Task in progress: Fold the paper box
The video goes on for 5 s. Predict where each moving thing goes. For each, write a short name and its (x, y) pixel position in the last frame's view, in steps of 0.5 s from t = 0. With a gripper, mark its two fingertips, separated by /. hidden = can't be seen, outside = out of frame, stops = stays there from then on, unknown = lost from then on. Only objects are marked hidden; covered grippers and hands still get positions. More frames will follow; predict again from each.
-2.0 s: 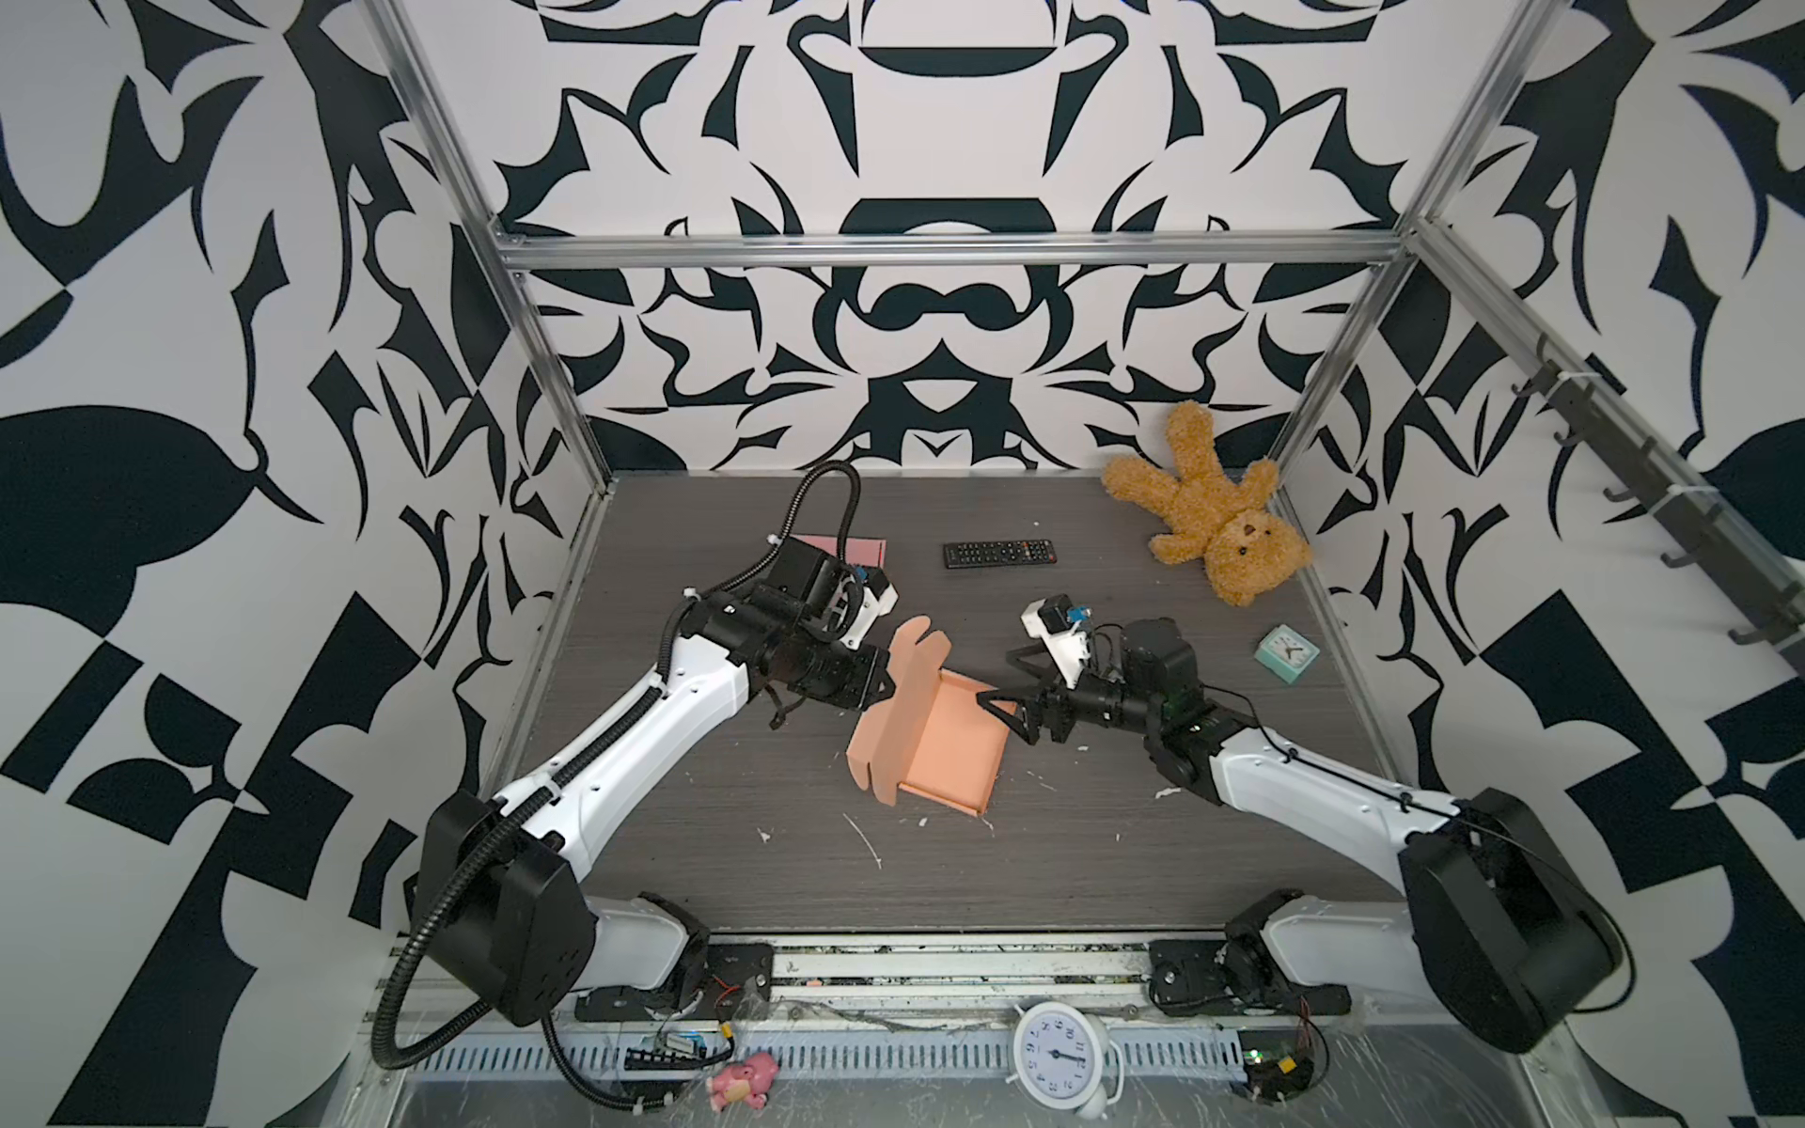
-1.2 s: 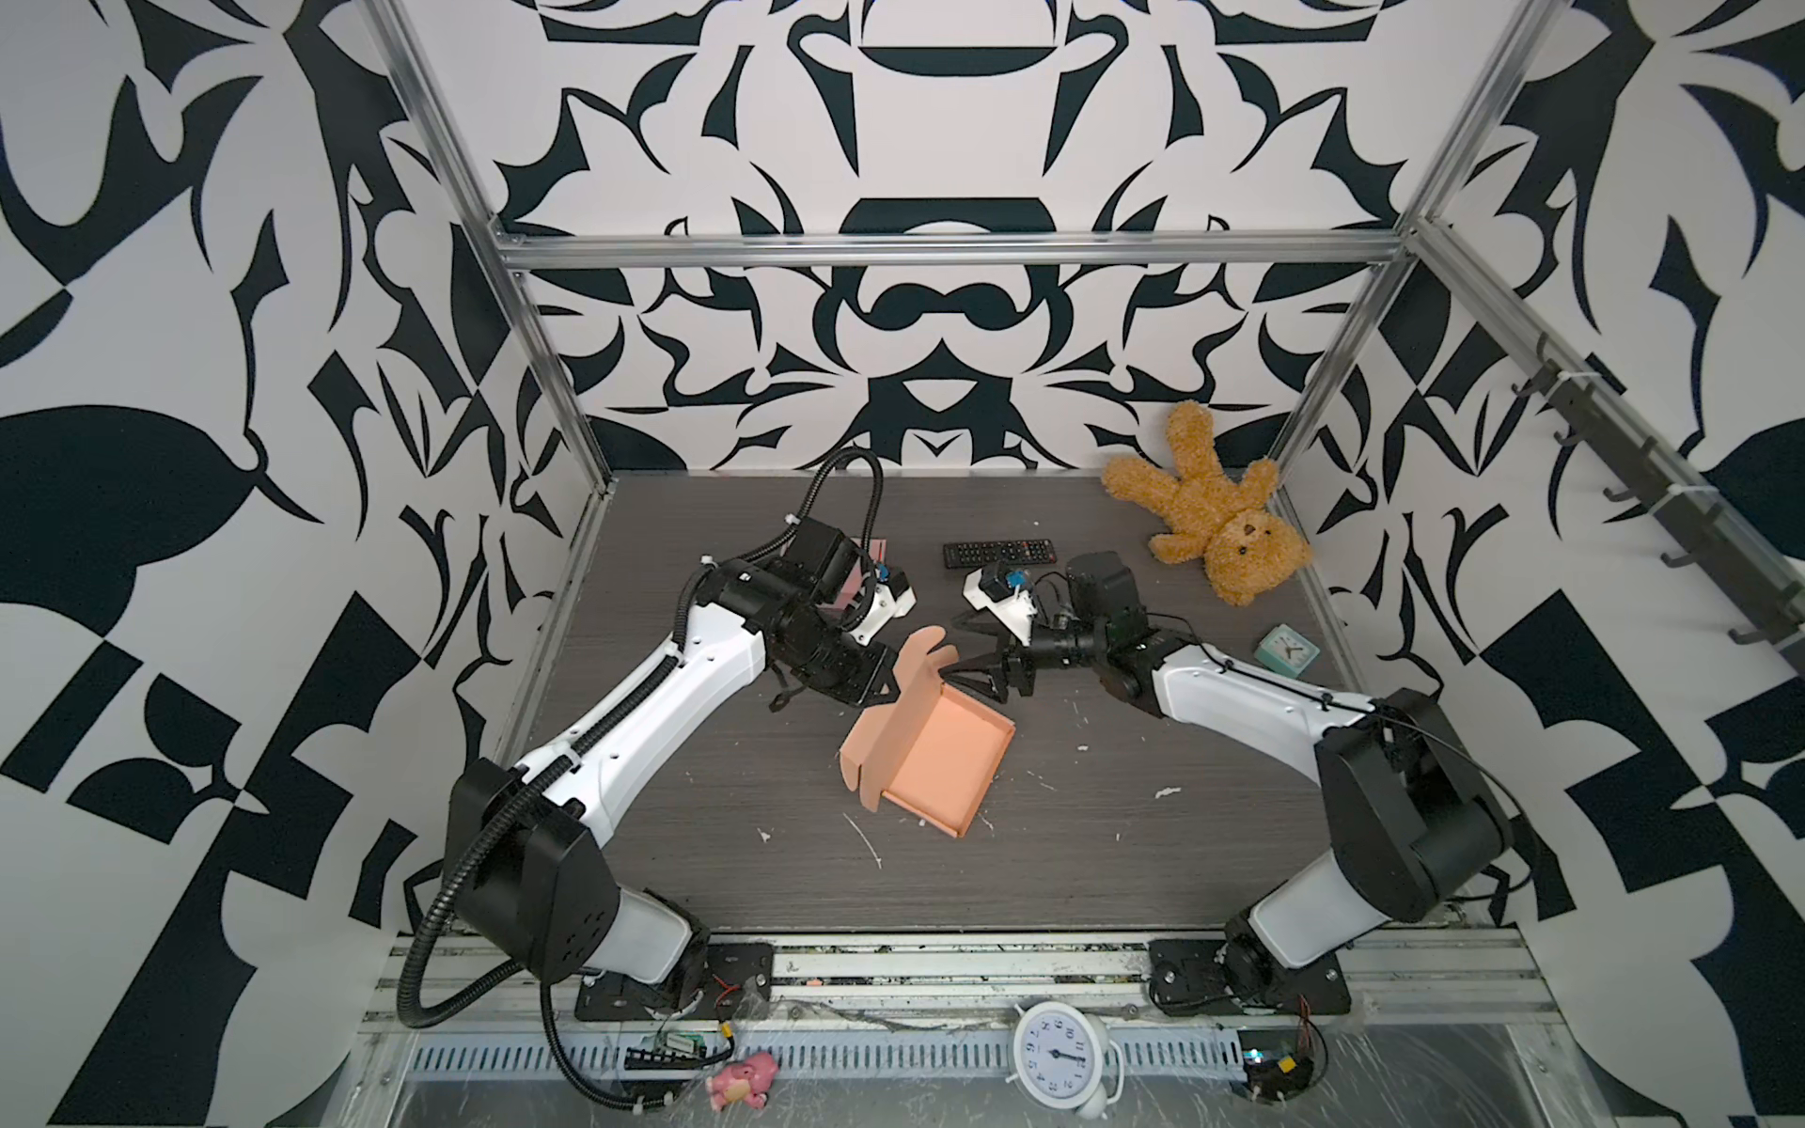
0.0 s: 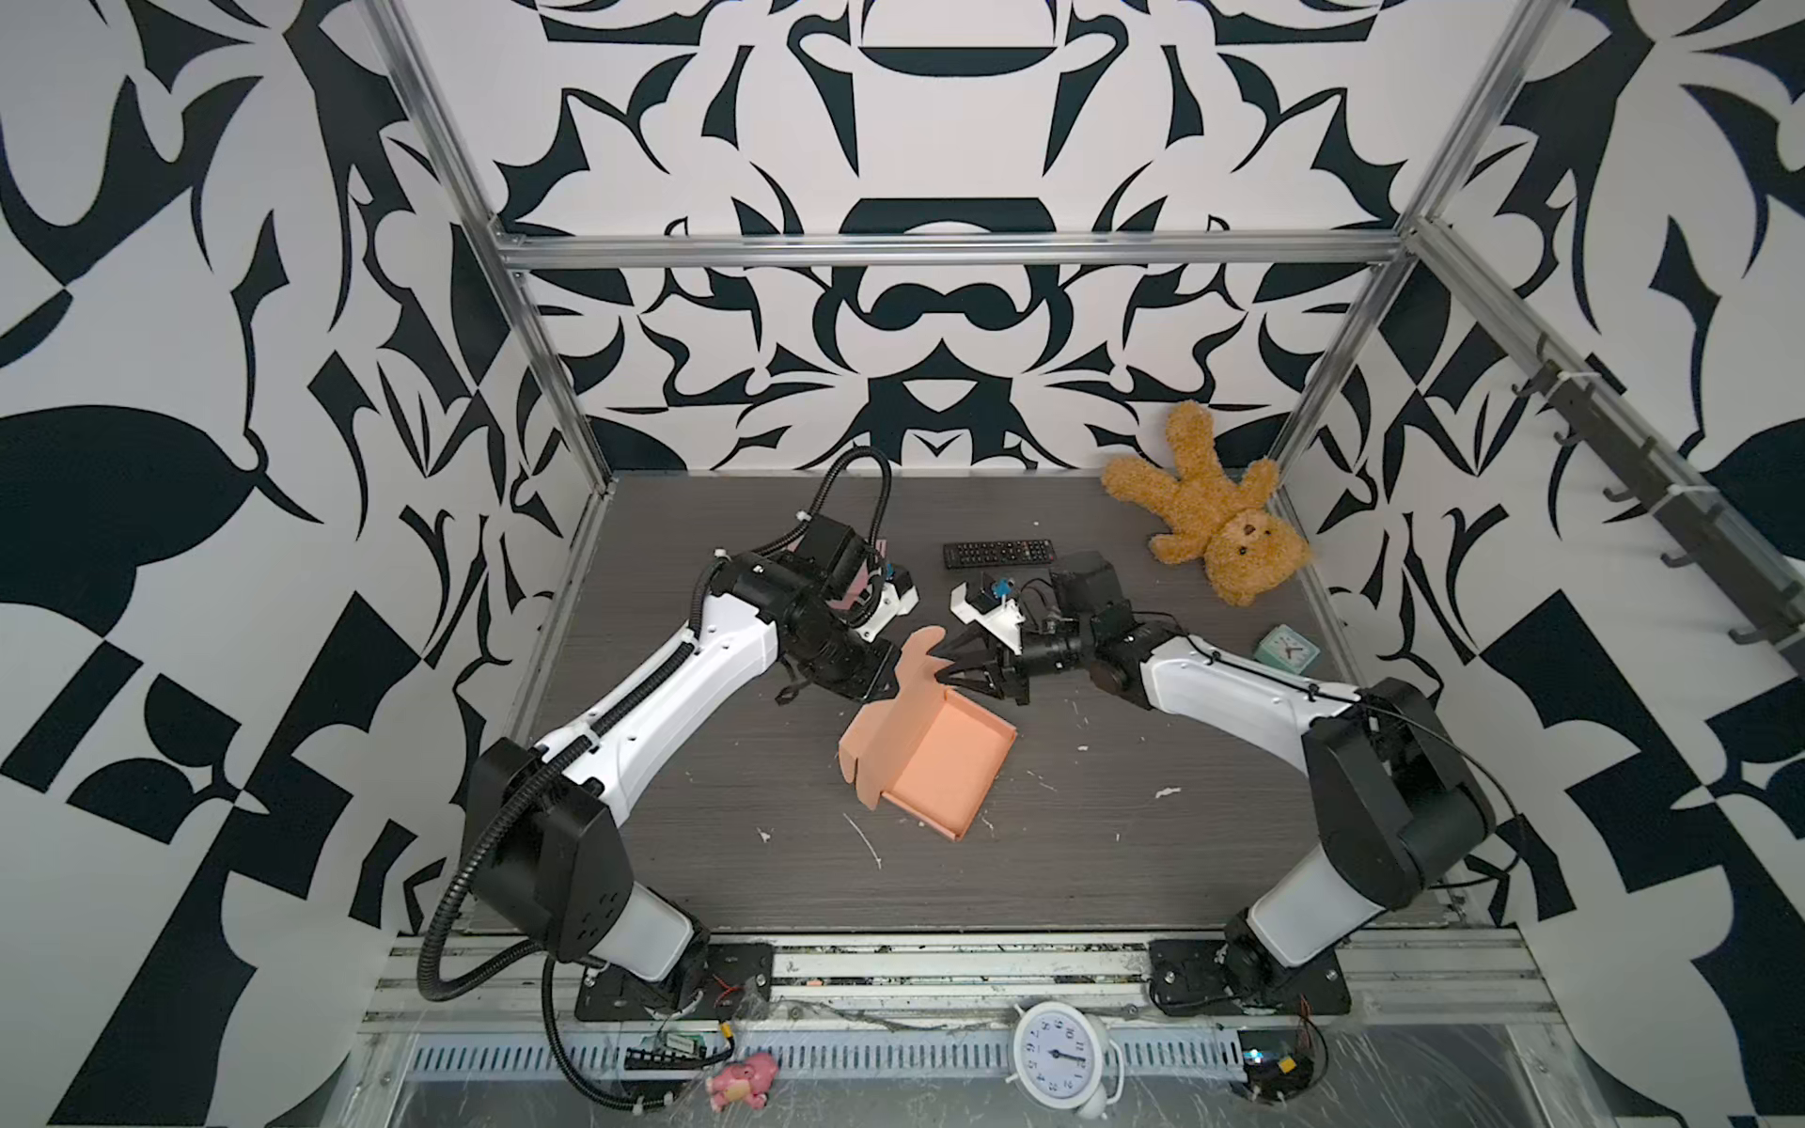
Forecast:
robot's left gripper: (891, 692)/(896, 694) (891, 692)/(895, 694) (891, 692)/(895, 694) (877, 684)/(903, 696) (849, 695)/(899, 712) (847, 708)/(889, 715) (852, 713)/(879, 718) stops
robot's right gripper: (935, 678)/(937, 659) (936, 675)/(938, 661) (938, 671)/(939, 664) (940, 671)/(940, 670) (965, 682)/(966, 681) (987, 682)/(987, 681) (997, 676)/(997, 675) stops

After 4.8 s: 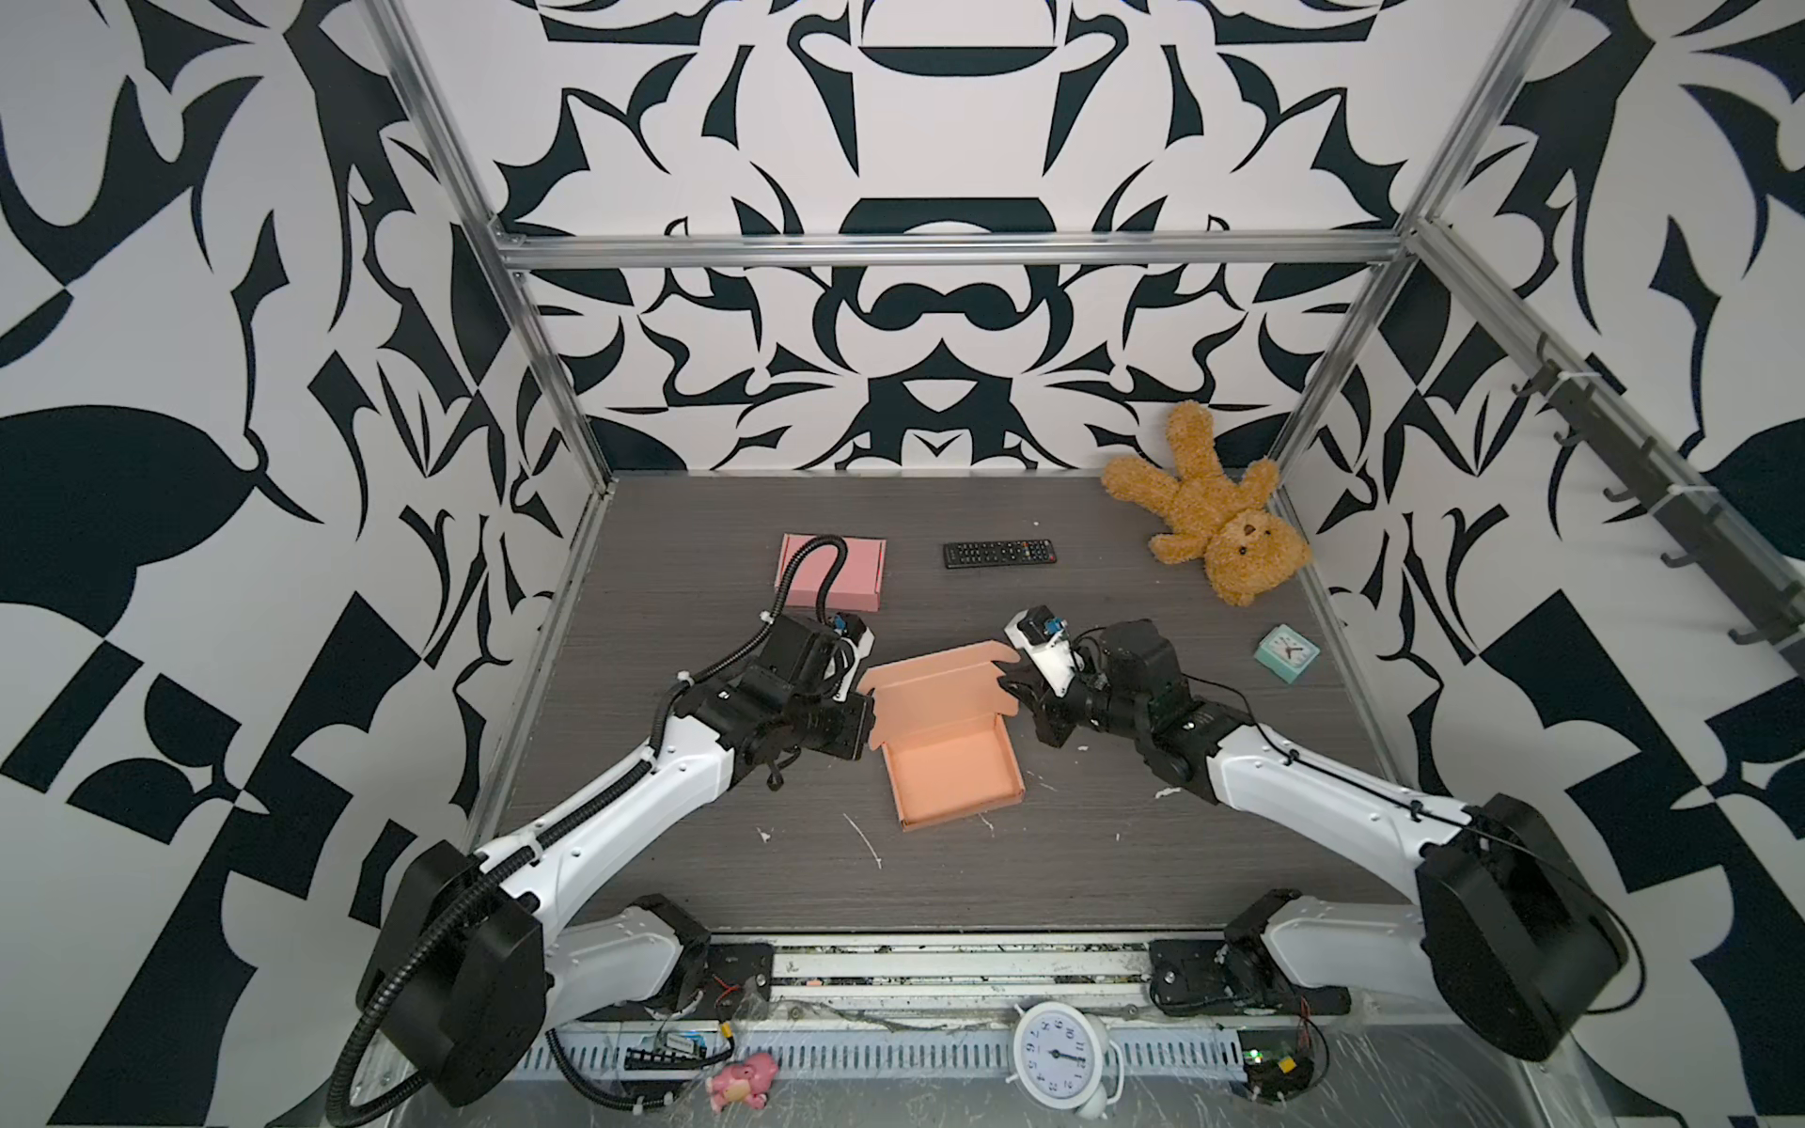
salmon paper box: (942, 730) (936, 702) (938, 692) (941, 688) (949, 690) (953, 699) stops
robot's left gripper: (867, 720)/(872, 722) (860, 684)/(865, 685) (872, 670)/(877, 671) (880, 665)/(885, 667) (884, 678)/(889, 680) (891, 690)/(896, 692) (895, 697)/(900, 700) (898, 706)/(903, 708) (902, 706)/(907, 709) (888, 719)/(934, 742) (889, 716)/(954, 753)
robot's right gripper: (1002, 679)/(1003, 679) (997, 660)/(998, 659) (990, 647)/(990, 646) (989, 650)/(993, 647) (986, 654)/(992, 650) (989, 664)/(996, 660) (997, 675)/(1004, 671) (998, 692)/(1010, 683) (1004, 718)/(1039, 695) (1013, 717)/(1055, 692) (1018, 694)/(1064, 674)

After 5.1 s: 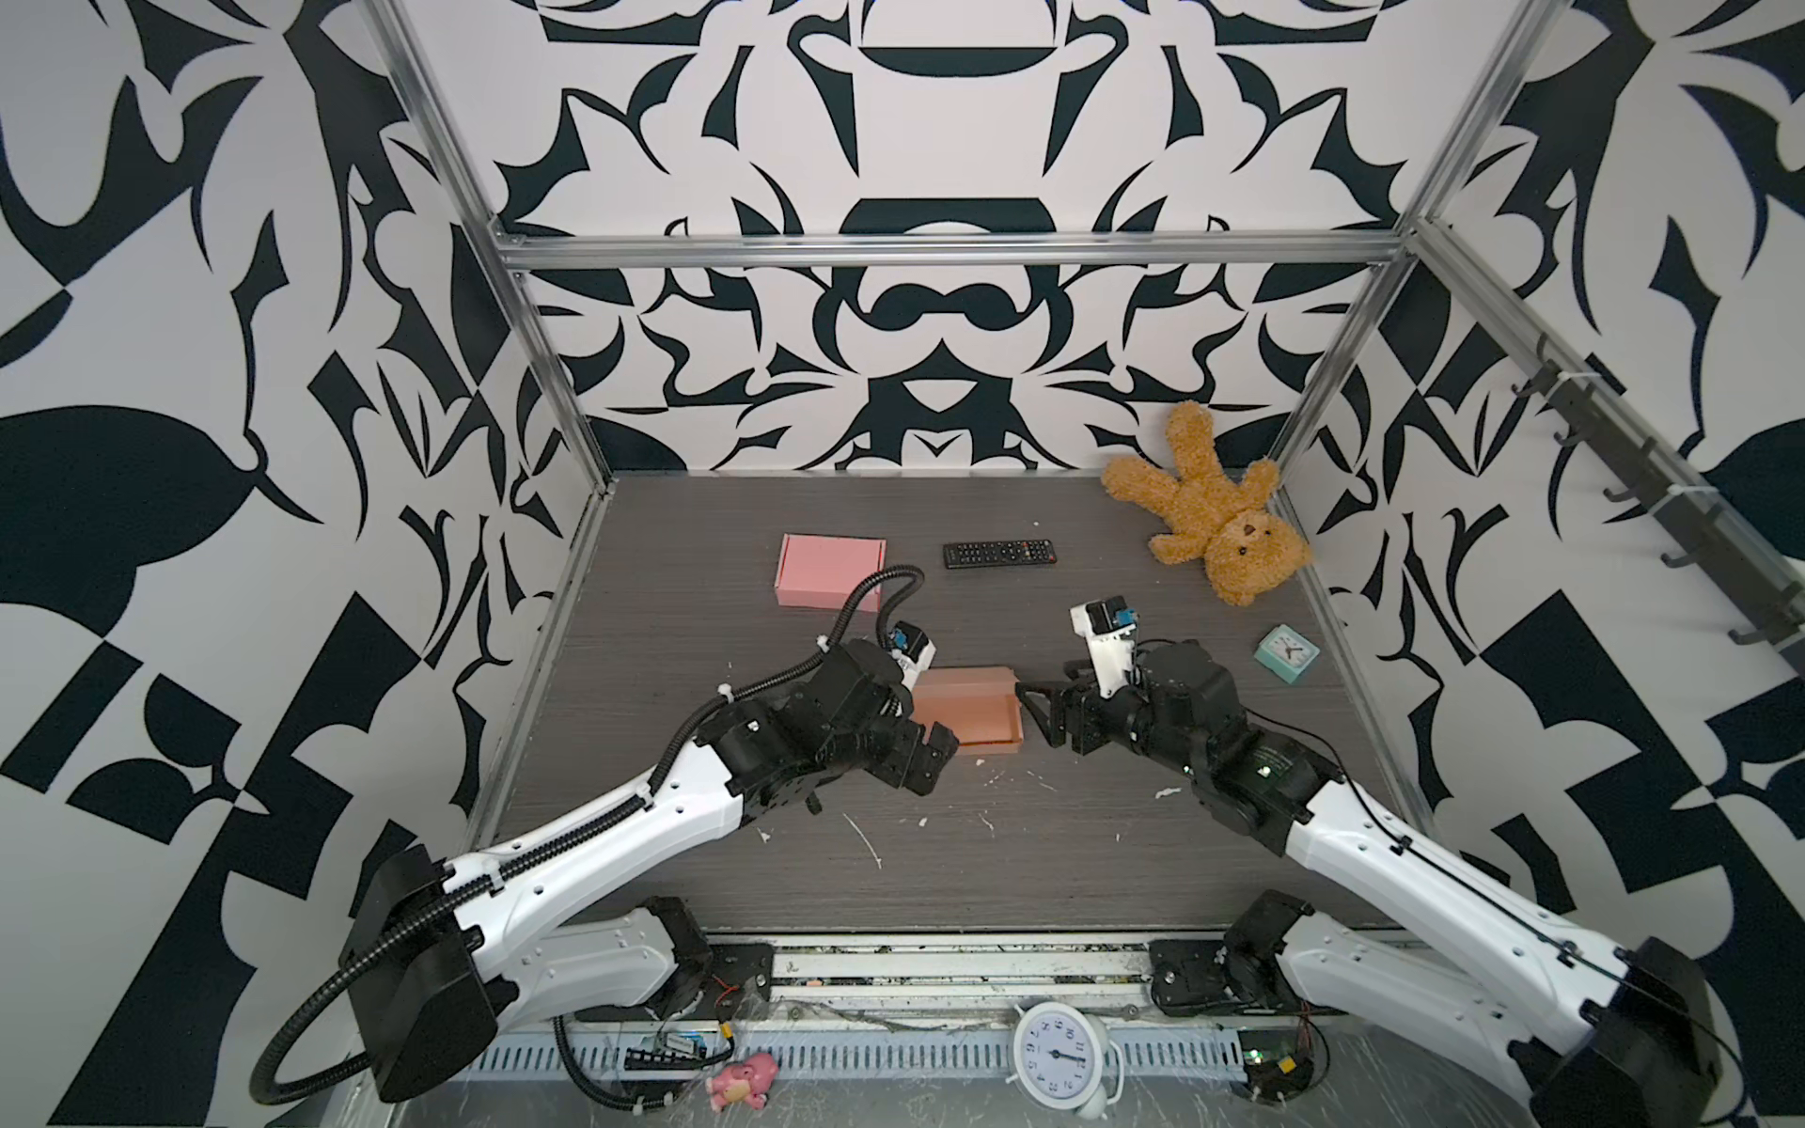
robot's left gripper: (888, 709)/(953, 744) (866, 661)/(925, 668) (872, 667)/(922, 668) (875, 669)/(922, 669) (874, 684)/(919, 684) (874, 701)/(918, 700) stops
robot's right gripper: (1017, 688)/(1063, 669) (998, 662)/(1046, 642) (986, 655)/(1032, 638) (986, 662)/(1032, 647) (992, 680)/(1036, 665) (993, 700)/(1034, 686) (993, 713)/(1034, 700) stops

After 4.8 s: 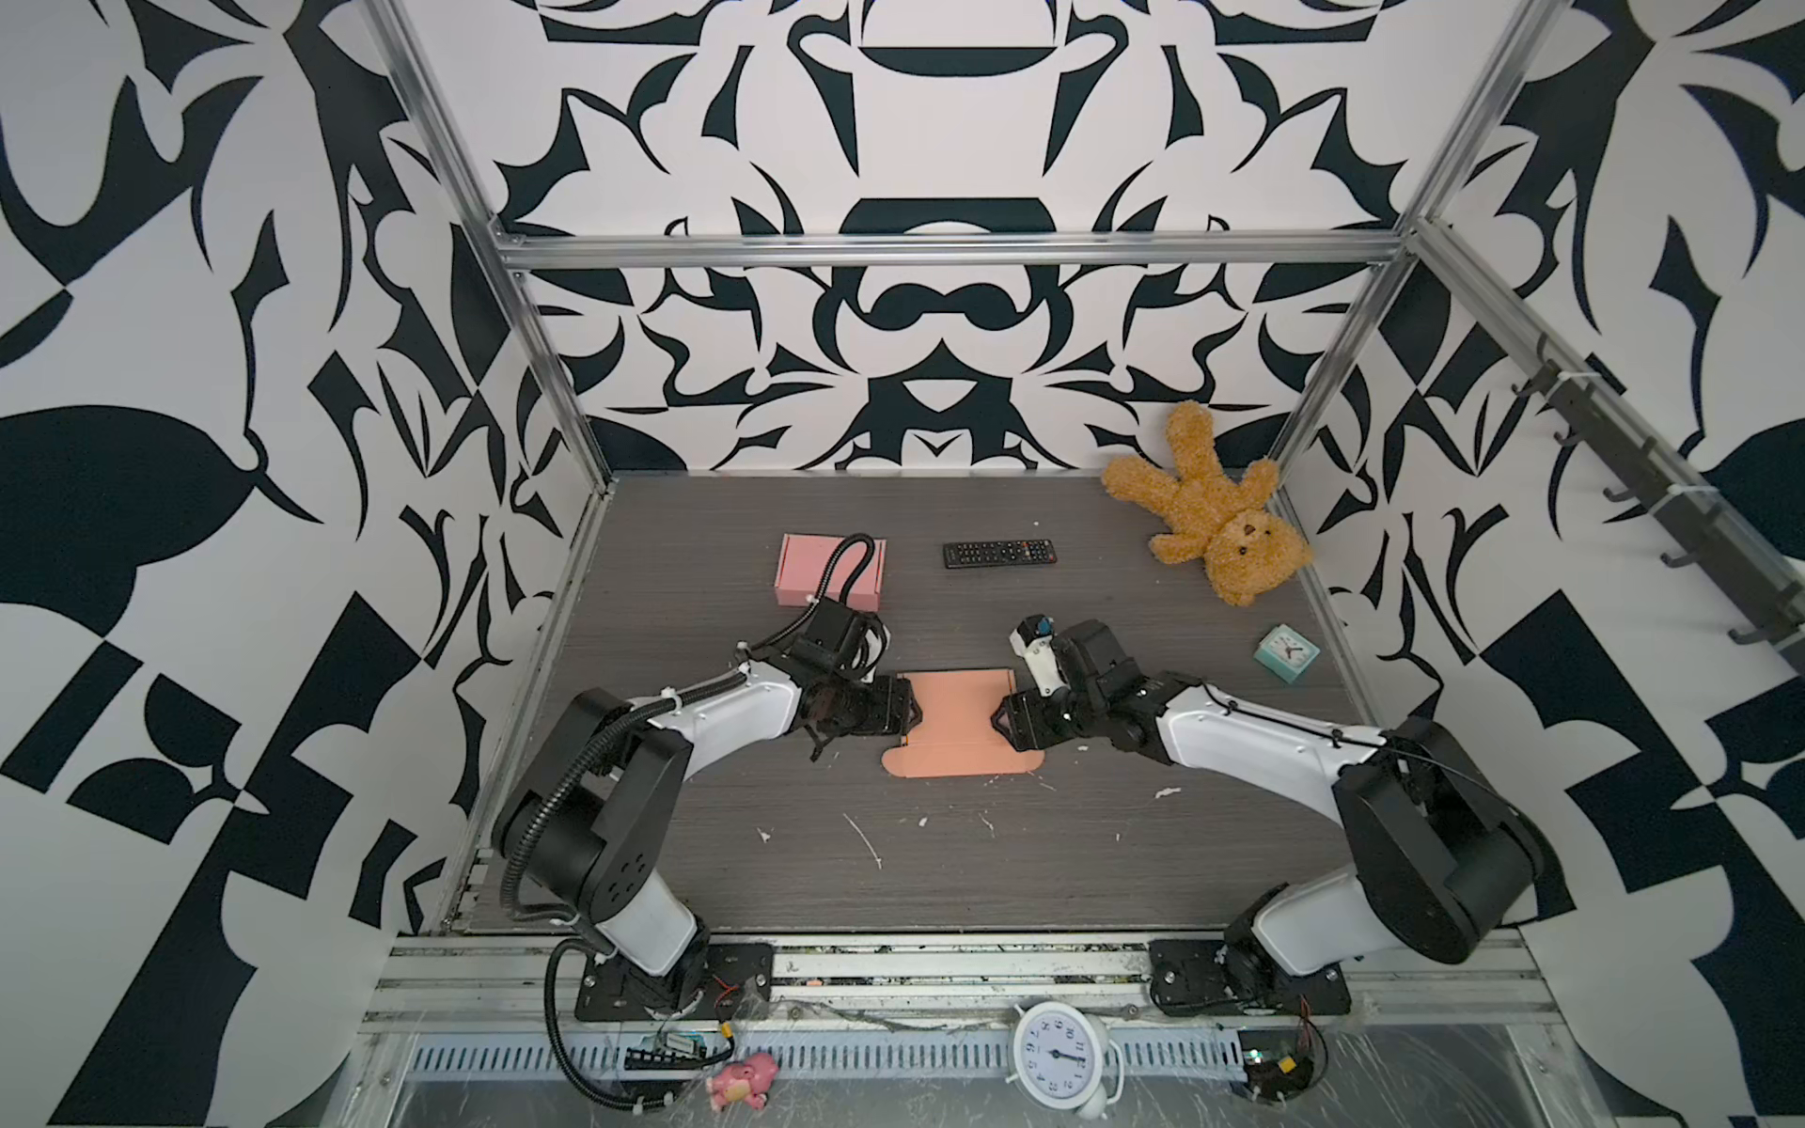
robot's left gripper: (875, 719)/(921, 718) (879, 710)/(927, 714) (887, 747)/(936, 753) (893, 757)/(941, 761) (897, 758)/(945, 761) stops
robot's right gripper: (993, 722)/(1034, 709) (1000, 716)/(1042, 703) (1004, 749)/(1046, 734) (996, 769)/(1041, 754) (989, 777)/(1035, 761) (978, 783)/(1024, 766) (980, 781)/(1026, 764) (980, 778)/(1024, 761) (981, 777)/(1026, 759) (985, 764)/(1029, 747) (986, 759)/(1032, 741)

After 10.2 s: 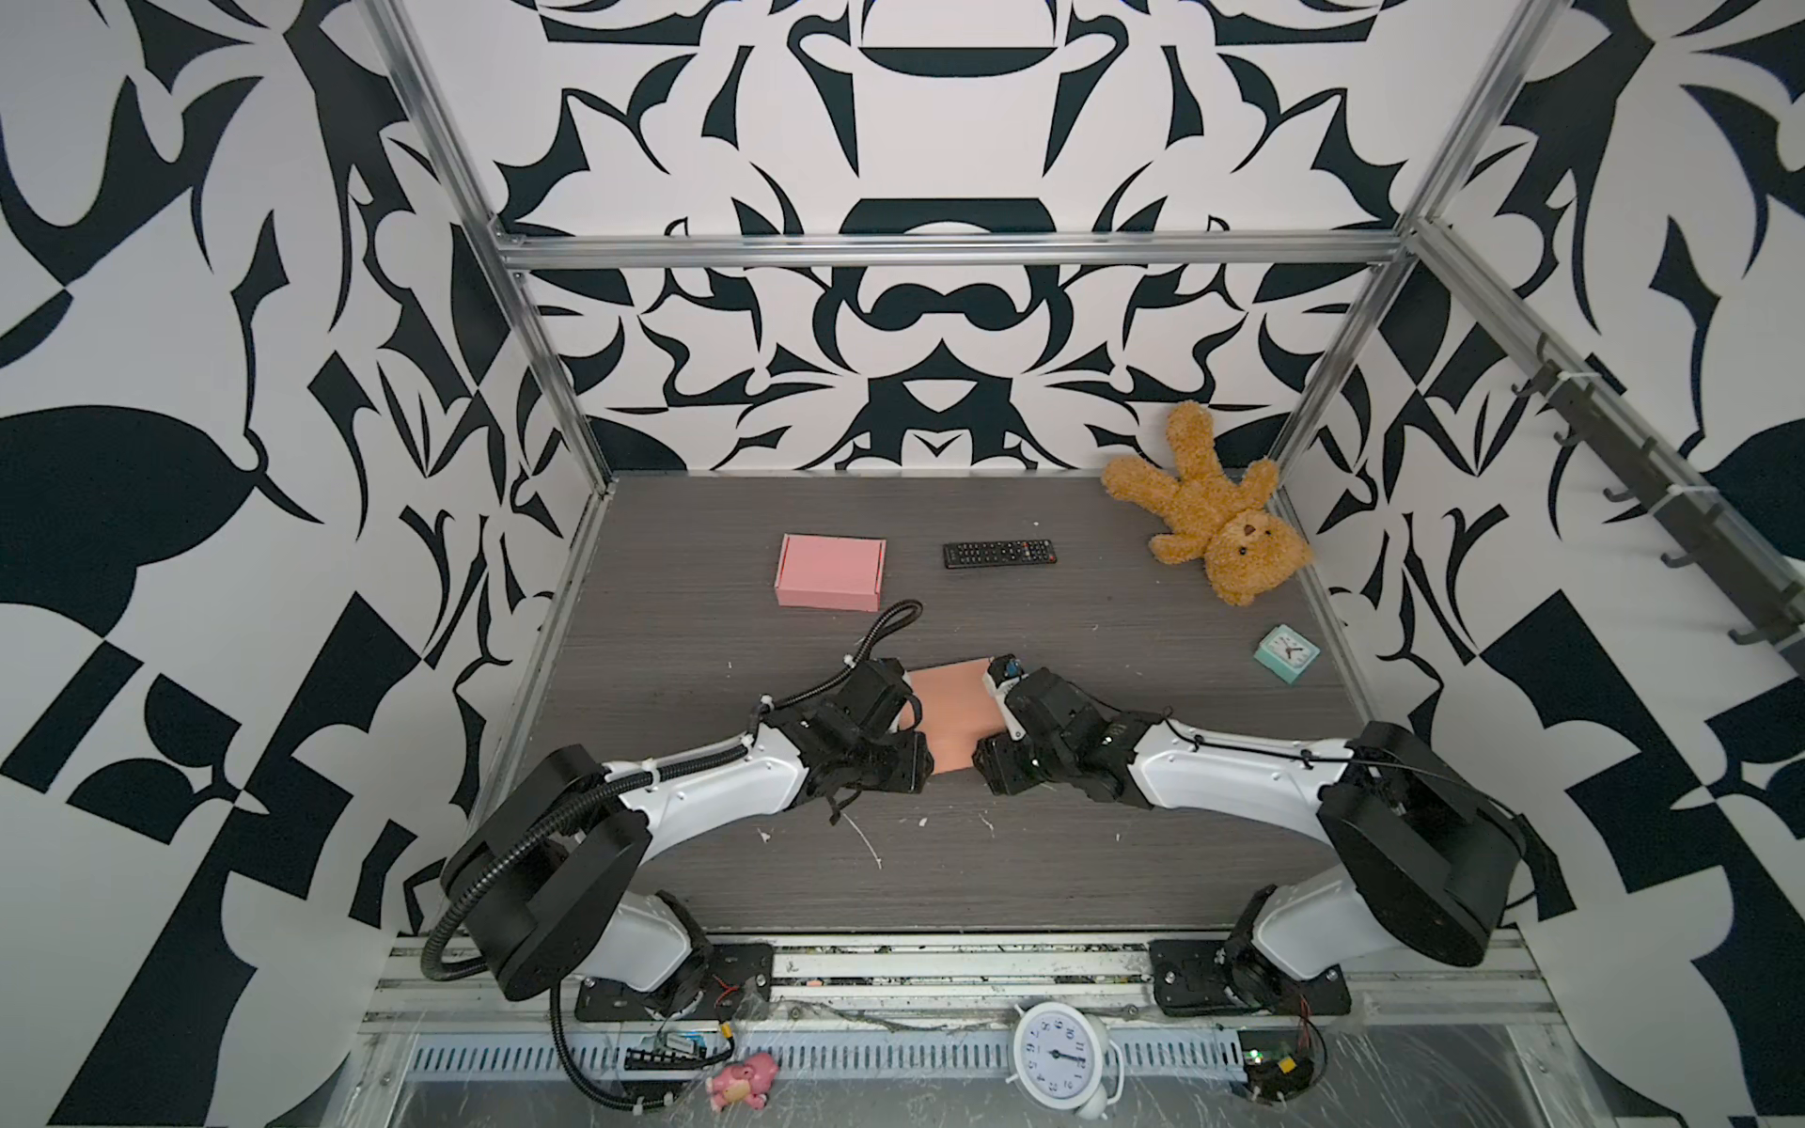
robot's left gripper: (900, 764)/(932, 766) (887, 740)/(925, 740) (894, 682)/(931, 681) (904, 663)/(939, 664) (905, 663)/(938, 663) (901, 662)/(934, 662) (887, 630)/(923, 629) (901, 657)/(936, 656) (907, 694)/(941, 696) (905, 724)/(939, 725) (912, 729)/(946, 730)

